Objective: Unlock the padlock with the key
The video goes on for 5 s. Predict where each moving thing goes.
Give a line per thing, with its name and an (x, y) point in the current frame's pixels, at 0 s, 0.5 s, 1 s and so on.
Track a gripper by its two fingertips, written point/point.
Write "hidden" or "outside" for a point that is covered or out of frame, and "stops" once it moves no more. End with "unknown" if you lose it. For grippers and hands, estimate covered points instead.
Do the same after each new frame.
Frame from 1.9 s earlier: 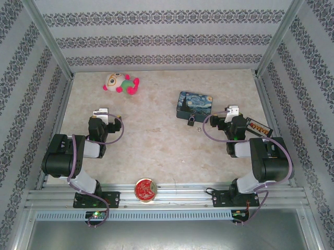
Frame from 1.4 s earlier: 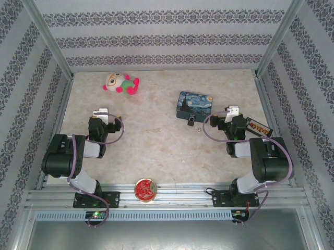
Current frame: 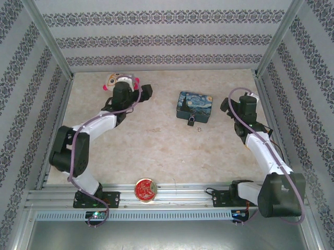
blue Starry Night tin box: (194, 107) (194, 107) (193, 106) (191, 105) (180, 110) (167, 116) (156, 121) stops
small black padlock: (191, 122) (191, 122) (191, 121) (190, 120) (180, 125) (168, 132) (158, 137) stops
robot's left gripper: (133, 89)/(148, 87) (160, 97)/(174, 96) (170, 99)/(182, 99) (175, 102)/(182, 102) (158, 108)/(163, 108) (141, 124)/(145, 122) (138, 122)/(144, 120) (138, 121)/(147, 118) (131, 114)/(148, 110) (128, 110)/(146, 107) (129, 110)/(146, 108)
robot's right gripper: (228, 102)/(244, 111) (216, 104)/(229, 113) (207, 103)/(218, 110) (203, 102)/(209, 106) (185, 102)/(189, 104) (167, 116)/(172, 118) (164, 112)/(170, 115) (163, 110)/(173, 114) (188, 111)/(198, 114) (199, 130)/(207, 132) (195, 128)/(202, 130)

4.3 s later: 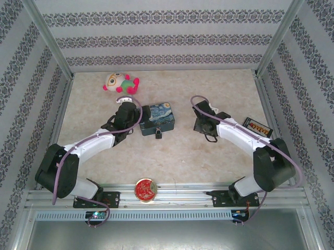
small silver key: hidden hidden hidden hidden hidden (192, 110) (185, 107) (179, 108) (176, 109) (174, 108) (172, 107)
robot's left gripper: (128, 112)/(146, 108) (129, 110)/(146, 108) (129, 110)/(146, 108) (129, 111)/(146, 109) (128, 112)/(145, 109) (133, 107)/(149, 105) (154, 100)/(165, 102) (169, 106)/(174, 109) (173, 107)/(174, 107) (173, 105)/(173, 105) (169, 104)/(169, 104)
robot's right gripper: (199, 126)/(209, 129) (196, 129)/(204, 131) (196, 129)/(202, 130) (199, 129)/(200, 130) (202, 128)/(202, 128) (197, 116)/(197, 116) (187, 107)/(188, 107) (180, 108)/(181, 108) (177, 110)/(177, 109) (179, 109)/(181, 109) (175, 116)/(182, 113)

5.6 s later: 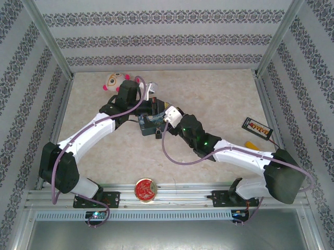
small silver key: (170, 105) (169, 105) (169, 104) (171, 110) (172, 115) (168, 115) (165, 116) (163, 115) (162, 115) (163, 112) (164, 111)
robot's left gripper: (167, 107)/(167, 107) (167, 108)/(167, 108) (167, 108)/(167, 108) (168, 108)/(168, 108) (169, 107)/(171, 107) (157, 98)/(163, 98) (156, 102)/(162, 106) (160, 106)/(163, 109) (165, 108)/(165, 108) (165, 107)/(165, 107) (163, 106)/(163, 106)
robot's right gripper: (166, 116)/(172, 110) (168, 112)/(170, 110) (168, 111)/(168, 111) (169, 112)/(169, 112) (173, 114)/(174, 114) (172, 113)/(173, 113) (166, 116)/(166, 116) (165, 117)/(165, 117) (164, 116)/(164, 116) (164, 115)/(166, 112) (172, 115)/(174, 115)

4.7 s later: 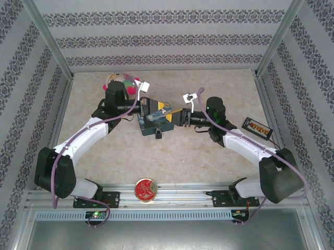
small silver key: (164, 111) (164, 111) (163, 110) (161, 108) (160, 106) (160, 106) (160, 106) (166, 113) (178, 125) (189, 136) (191, 139)
robot's left gripper: (164, 105)/(164, 105) (163, 105)/(163, 105) (163, 105)/(163, 105) (161, 105)/(161, 105) (161, 102)/(161, 102) (159, 101)/(159, 101) (159, 100)/(159, 100) (148, 102)/(157, 100) (141, 126)/(156, 125) (149, 140)/(161, 140) (152, 132)/(162, 132)
robot's right gripper: (166, 116)/(169, 115) (171, 112)/(174, 112) (162, 109)/(164, 109) (161, 108)/(162, 109) (161, 108)/(162, 108) (161, 109)/(161, 109) (161, 109)/(161, 109) (167, 115)/(168, 115) (180, 129)/(180, 129) (190, 140)/(190, 140) (192, 142)/(192, 142)

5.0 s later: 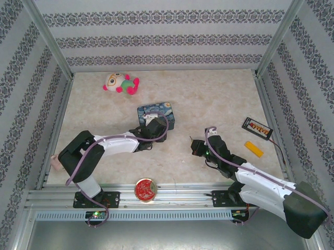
blue Starry Night tin box: (157, 118) (157, 116) (157, 115) (157, 115) (158, 114) (159, 114) (164, 115) stops
small silver key: (191, 139) (189, 136) (189, 135) (189, 135) (189, 135) (186, 135) (181, 135) (180, 137) (178, 136) stops
robot's left gripper: (152, 132)/(163, 132) (152, 130)/(162, 130) (154, 129)/(162, 129) (154, 130)/(161, 130) (155, 129)/(160, 129) (159, 129)/(164, 128) (170, 130)/(174, 129) stops
robot's right gripper: (192, 142)/(192, 142) (191, 140)/(191, 140) (190, 139)/(191, 139) (191, 138)/(191, 138) (191, 138)/(191, 138) (188, 138)/(189, 138) (181, 139)/(182, 139) (181, 140)/(182, 140) (179, 139)/(179, 139) stops

